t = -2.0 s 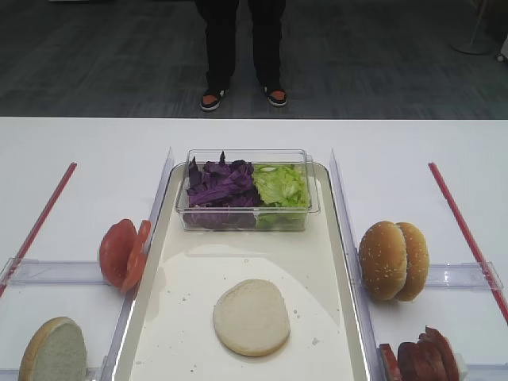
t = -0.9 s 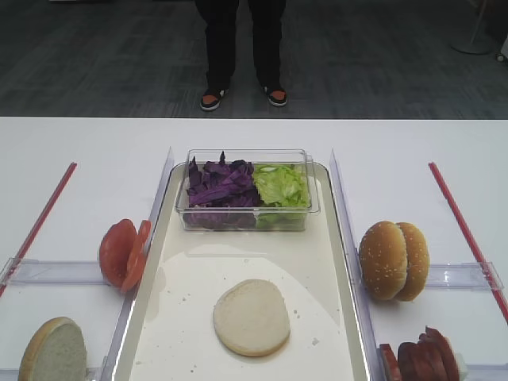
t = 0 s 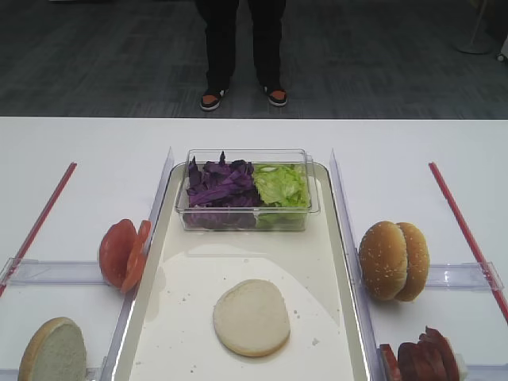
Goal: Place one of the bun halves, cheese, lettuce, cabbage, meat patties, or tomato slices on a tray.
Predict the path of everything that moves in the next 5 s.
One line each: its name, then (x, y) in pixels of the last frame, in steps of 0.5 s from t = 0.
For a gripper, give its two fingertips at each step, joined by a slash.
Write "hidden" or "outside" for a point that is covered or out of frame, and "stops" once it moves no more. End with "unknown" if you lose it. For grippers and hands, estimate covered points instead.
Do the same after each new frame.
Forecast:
robot's right gripper: outside outside (484, 116)/outside (437, 111)/(489, 105) (405, 117)/(449, 111) (394, 140)/(433, 135) (380, 137)/(418, 134) (323, 148)/(356, 142) (279, 153)/(312, 143) (270, 177)/(301, 166) (272, 176)/(301, 166)

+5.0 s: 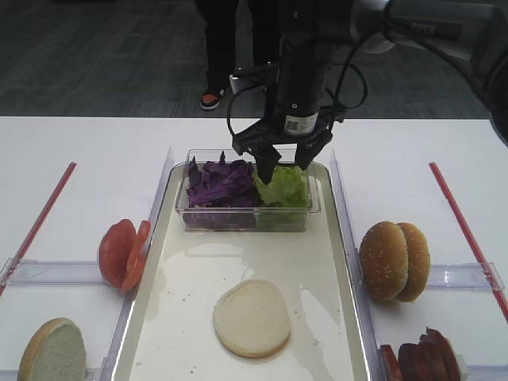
green lettuce leaf: (279, 184) (279, 184) (279, 184) (280, 186) (282, 188) (281, 187) (280, 187) (280, 182) (278, 164) (277, 136) (288, 113)
robot's right gripper: (272, 176)/(301, 166) (271, 172)/(299, 162) (268, 177)/(295, 167) (272, 189)/(295, 180) (276, 192)/(296, 184) (281, 188)/(294, 183) (280, 184)/(290, 181) (284, 183)/(286, 182) (283, 166)/(285, 165) (282, 128)/(284, 128) (293, 106)/(295, 105)

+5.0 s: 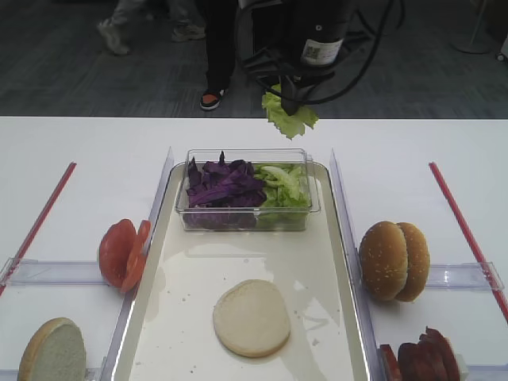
green lettuce leaf: (288, 113) (294, 122) (296, 144) (277, 200) (257, 260) (256, 292) (253, 310) (252, 320) stops
robot's right gripper: (293, 106)/(295, 105) (299, 115)/(301, 114) (301, 137)/(304, 136) (288, 184)/(291, 183) (257, 247)/(259, 246) (255, 289)/(258, 288) (249, 299)/(252, 297) (249, 307)/(251, 305) (251, 314)/(254, 312) (234, 327)/(265, 304) (227, 330)/(269, 299)

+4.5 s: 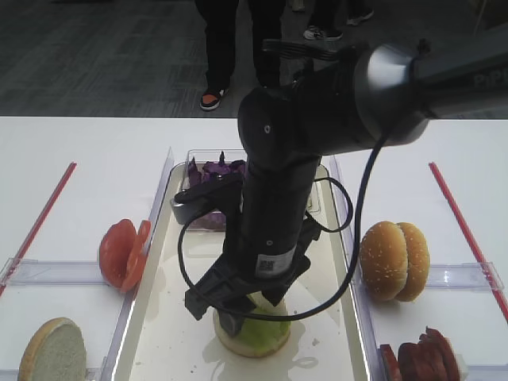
robot's right gripper: (233, 327)/(266, 303) (227, 330)/(269, 299) (213, 307)/(256, 277) (214, 259)/(259, 234) (209, 221)/(255, 200) (255, 192)/(295, 179) (331, 155)/(370, 151) (424, 135)/(465, 136) (465, 133)/outside (482, 139)/outside outside

